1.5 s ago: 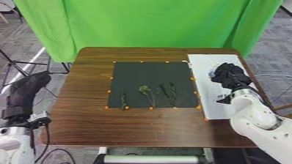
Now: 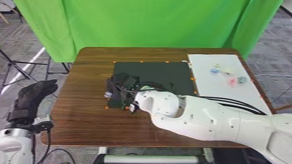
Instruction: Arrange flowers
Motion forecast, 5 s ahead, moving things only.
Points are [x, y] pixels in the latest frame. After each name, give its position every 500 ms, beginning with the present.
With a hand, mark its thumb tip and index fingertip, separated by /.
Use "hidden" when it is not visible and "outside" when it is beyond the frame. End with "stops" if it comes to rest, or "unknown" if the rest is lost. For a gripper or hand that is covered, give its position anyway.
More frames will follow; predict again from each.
dusty blue flower head: [109, 95] [110, 93] [112, 93] [115, 95] [117, 96] stops
pink flower head: [232, 82] [232, 82] [232, 82] [232, 82] [232, 82] [232, 82] [232, 82] [232, 82] hidden [225, 78] [203, 79]
left hand: [57, 88]/[57, 81] [60, 86]/[60, 79] [63, 85]/[63, 78] [66, 85]/[65, 78] [67, 86]/[66, 79] [68, 87]/[67, 79] [68, 88]/[67, 80] [68, 89]/[67, 81] [70, 92]/[69, 83] stops
right hand: [111, 98]/[108, 92] [113, 96]/[109, 90] [115, 95]/[110, 89] [117, 97]/[113, 92] [122, 90]/[117, 83] [137, 77]/[132, 65] [179, 75]/[179, 64] [221, 73]/[225, 64] [226, 83]/[230, 75] [225, 83]/[228, 77] [202, 81]/[203, 76]

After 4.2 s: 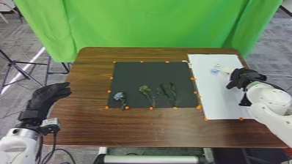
pink flower head: hidden [225, 78] [188, 80] [150, 81] [120, 82] [120, 84] [120, 84] [122, 83] [121, 83] stops
left hand: [71, 92]/[69, 83] [71, 92]/[70, 83] [69, 91]/[68, 82] [68, 89]/[67, 80] [68, 87]/[66, 79] [73, 88]/[71, 80] [77, 89]/[76, 80] [78, 88]/[77, 80] [78, 88]/[77, 80] [77, 89]/[76, 80] [76, 91]/[74, 81]
right hand: [227, 87]/[231, 80] [223, 81]/[226, 75] [187, 82]/[188, 77] [151, 83]/[150, 78] [123, 84]/[119, 80] [122, 86]/[119, 81] [123, 87]/[120, 82] [124, 85]/[121, 80] [124, 85]/[121, 79] [126, 83]/[122, 74] [142, 80]/[142, 68]

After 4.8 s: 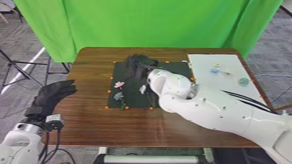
pale teal round flower head: [244, 82] [244, 82] [244, 82] [244, 82] [243, 84] [242, 86] [239, 87] [227, 80] [215, 74] [195, 69] [150, 69]
left hand: [76, 90]/[74, 81] [75, 92]/[74, 82] [75, 94]/[73, 84] [75, 95]/[73, 86] [74, 95]/[72, 86] [73, 95]/[72, 86] [73, 95]/[71, 85] [72, 94]/[70, 85] [71, 93]/[69, 84] stops
right hand: [127, 80]/[125, 67] [165, 80]/[168, 68] [203, 80]/[210, 70] [233, 80]/[244, 71] [233, 79]/[243, 71] [232, 79]/[241, 70] [229, 77]/[238, 69] [220, 75]/[226, 68] [210, 73]/[214, 66] [193, 70]/[194, 64] [151, 70]/[149, 65]

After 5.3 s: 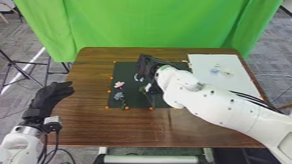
pale teal round flower head: [139, 77] [140, 83] [139, 85] stops
small light blue flower head: [214, 71] [214, 71] [214, 71] [214, 71] [214, 71] [214, 71] [214, 71] [214, 71] [212, 72] [209, 74] [178, 69]
right hand: [139, 79]/[137, 74] [140, 84]/[138, 80] [141, 84]/[137, 80] [140, 85]/[137, 80] [139, 83]/[137, 75] [151, 70]/[152, 54] [200, 62]/[209, 51] [209, 72]/[214, 62] [208, 74]/[211, 66] [206, 75]/[209, 70] [177, 71]/[179, 66]

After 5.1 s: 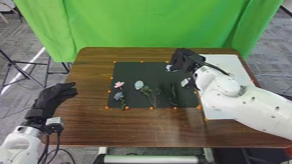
small light blue flower head: [170, 68] [155, 75] [152, 82] [154, 84] stops
large white flower head: [227, 71] [227, 71] [227, 71] [227, 71] hidden [227, 71] [228, 72] [229, 74] [220, 61] [179, 65] [165, 74]
left hand: [77, 93]/[75, 83] [78, 93]/[77, 83] [79, 93]/[78, 83] [80, 93]/[78, 83] [79, 93]/[78, 84] [79, 94]/[78, 84] [79, 95]/[78, 85] [79, 95]/[78, 86] [79, 95]/[78, 86] [81, 95]/[80, 85] [82, 94]/[81, 84]
right hand: [170, 70]/[172, 64] [155, 77]/[155, 71] [152, 83]/[152, 77] [153, 82]/[152, 75] [175, 66]/[178, 55] [204, 62]/[211, 51] [219, 71]/[223, 63] [228, 78]/[227, 74] [217, 61]/[219, 56] [176, 66]/[176, 60] [163, 75]/[162, 69]

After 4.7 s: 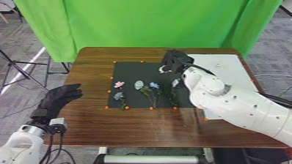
large white flower head: [165, 69] [166, 77] [167, 80] stops
small white flower head: [217, 66] [217, 66] [217, 66] hidden hidden hidden [215, 68] [204, 73] [194, 78] [187, 87] [183, 88]
right hand: [163, 70]/[162, 65] [163, 78]/[162, 72] [165, 84]/[159, 77] [169, 65]/[169, 52] [186, 68]/[186, 57] [203, 70]/[203, 62] [215, 73]/[215, 67] [204, 76]/[205, 70] [193, 79]/[196, 74] [186, 88]/[188, 82] [183, 91]/[182, 85]

